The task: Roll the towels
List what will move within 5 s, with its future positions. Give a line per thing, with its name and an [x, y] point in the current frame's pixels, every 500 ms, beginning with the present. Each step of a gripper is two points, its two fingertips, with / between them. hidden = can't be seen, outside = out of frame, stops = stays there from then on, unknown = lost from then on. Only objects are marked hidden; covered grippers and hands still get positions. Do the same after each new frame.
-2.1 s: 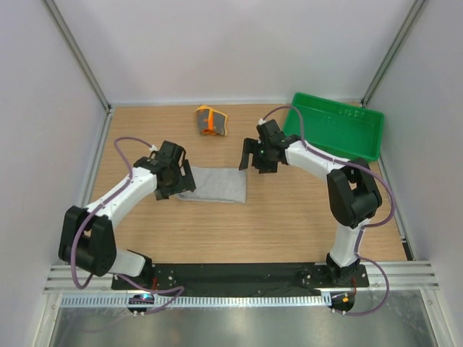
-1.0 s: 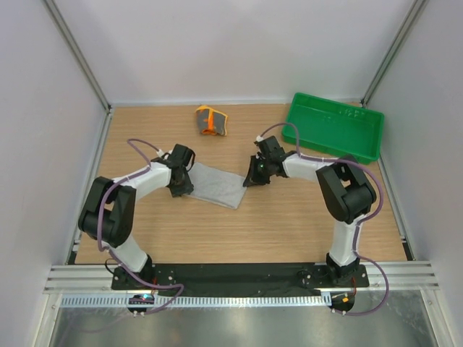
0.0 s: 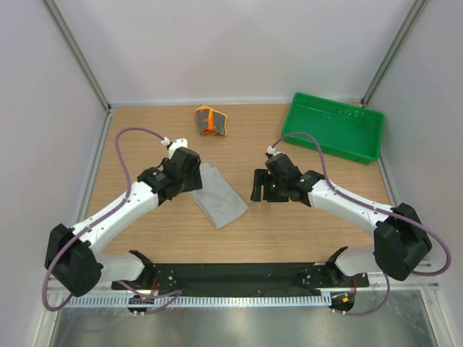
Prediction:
robot's left gripper: [182, 184]/[198, 182] [212, 209]/[224, 214] [220, 214]/[232, 221] [217, 217]/[230, 224] [221, 218]/[234, 224] [218, 213]/[231, 219] [217, 218]/[227, 223] stops
robot's right gripper: [252, 198]/[269, 198] [263, 199]/[280, 199] [266, 203]/[283, 204] stops

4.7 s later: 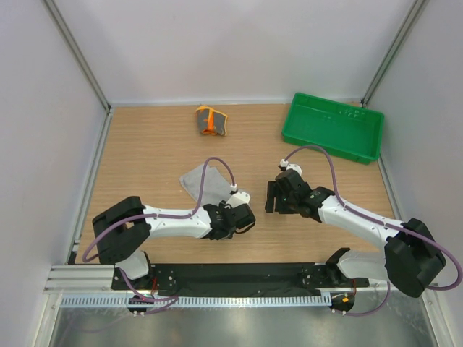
light grey towel: [214, 194] [214, 194] [215, 195] [216, 195] [215, 195] [215, 194] [216, 195] [218, 196] [224, 199] [234, 203] [236, 205]
robot's left gripper: [219, 223]/[227, 227] [219, 220]/[227, 224] [220, 221]/[228, 226] [222, 215]/[232, 222] [224, 219]/[232, 224] [226, 221]/[228, 223] [229, 224]/[230, 225] [230, 226]/[231, 226] [230, 225]/[231, 225] [240, 227]/[241, 227] [238, 220]/[238, 220]
robot's right gripper: [267, 207]/[283, 207] [267, 207]/[283, 208] [268, 207]/[285, 208] [268, 207]/[284, 208] [268, 207]/[285, 207] [268, 207]/[285, 208] [246, 211]/[262, 215] [242, 207]/[247, 209] [249, 206]/[260, 209] [268, 198]/[291, 199] [269, 194]/[290, 194]

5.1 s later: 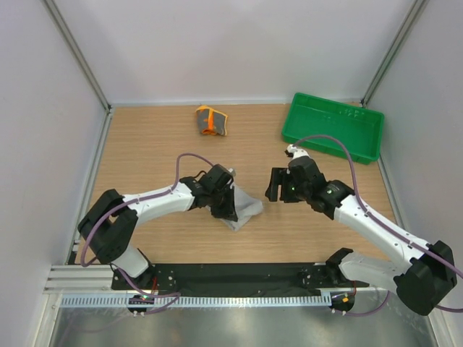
light grey towel: [235, 205] [234, 204] [233, 204] [233, 204] [233, 204] [233, 203] [233, 202] [232, 202] [228, 200] [226, 198] [225, 198]
robot's left gripper: [236, 219]/[236, 219] [234, 218]/[235, 218] [232, 219]/[233, 219] [232, 219]/[232, 219] [231, 221]/[232, 221] [233, 218]/[233, 218] [231, 217]/[232, 217] [232, 217]/[233, 217] [230, 216]/[232, 215] [210, 212]/[219, 212] [228, 210]/[240, 215]
robot's right gripper: [267, 194]/[283, 193] [254, 205]/[269, 204] [253, 208]/[269, 209] [250, 202]/[254, 203] [247, 191]/[252, 191] [256, 180]/[267, 180] [249, 196]/[254, 195] [239, 201]/[243, 200] [237, 200]/[240, 199] stops

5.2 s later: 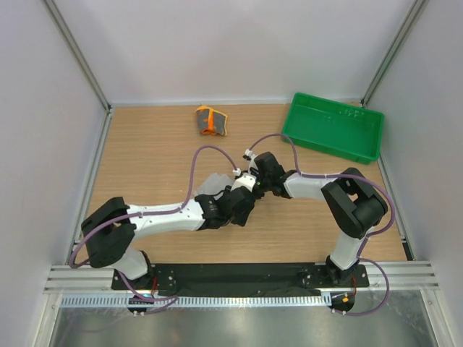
light grey towel: [225, 197] [223, 196] [221, 195] [220, 194] [222, 196] [229, 203] [234, 207] [230, 205] [223, 202] stops
robot's left gripper: [233, 209]/[245, 215] [232, 212]/[245, 218] [232, 212]/[240, 215] [233, 212]/[238, 214] [234, 214]/[237, 215] [238, 222]/[241, 222] [243, 218]/[245, 218] [238, 214]/[239, 213] [231, 212]/[231, 211] [228, 210]/[229, 210] [224, 212]/[226, 209]
robot's right gripper: [236, 200]/[239, 199] [235, 199]/[238, 198] [233, 196]/[236, 196] [240, 183]/[246, 184] [256, 164]/[267, 166] [265, 192]/[279, 196] [266, 195]/[279, 199] [260, 202]/[273, 205] [243, 204]/[256, 206] [231, 203]/[236, 204] [235, 204]/[237, 204]

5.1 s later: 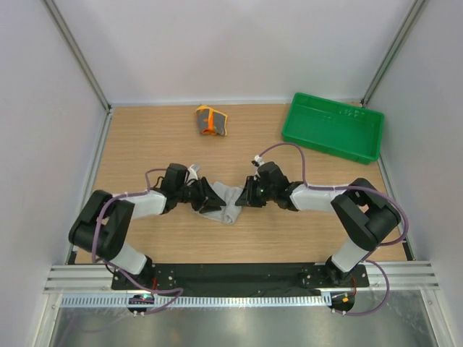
light grey towel: [222, 202] [224, 204] [229, 206] [229, 207] [230, 207] [232, 207] [234, 204] [236, 201] stops
robot's left gripper: [222, 208]/[225, 204] [225, 207]/[232, 207] [234, 217]/[241, 218] [241, 213]/[248, 214] [241, 216]/[248, 217] [238, 217]/[244, 217] [234, 214]/[239, 215] [233, 212]/[238, 213] [235, 211]/[240, 212] [233, 210]/[239, 210] [231, 211]/[236, 211]
robot's right gripper: [237, 203]/[239, 204] [241, 204]/[243, 204] [243, 206]/[246, 206] [244, 206]/[247, 206] [244, 206]/[247, 206] [244, 206]/[247, 206] [244, 206]/[247, 206] [240, 204]/[258, 203] [239, 203]/[260, 202] [238, 208]/[254, 210] [240, 208]/[243, 209]

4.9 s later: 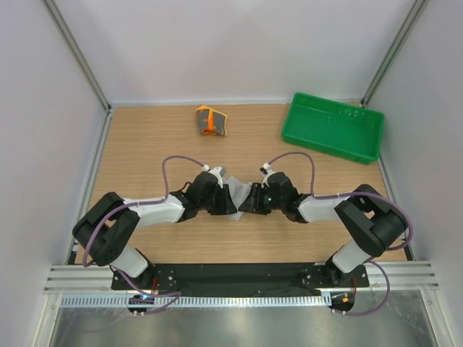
light grey towel: [237, 198] [237, 200] [238, 202] [237, 202] [239, 203] [241, 205] [244, 205] [250, 204] [252, 203] [247, 198] [243, 194]
robot's left gripper: [231, 211]/[236, 211] [231, 213]/[237, 213] [226, 214]/[233, 217] [239, 221]/[248, 226] [238, 219]/[247, 225] [241, 220]/[242, 221] [245, 222]/[246, 222] [245, 224]/[245, 224] [244, 222]/[245, 222] [246, 215]/[247, 215] [234, 206]/[235, 206]
robot's right gripper: [239, 209]/[244, 209] [242, 210]/[244, 210] [247, 213]/[249, 213] [247, 213]/[249, 214] [246, 215]/[249, 215] [246, 215]/[248, 215] [252, 208]/[274, 207] [257, 203]/[279, 202] [267, 198]/[287, 198] [267, 187]/[288, 188] [256, 196]/[272, 200]

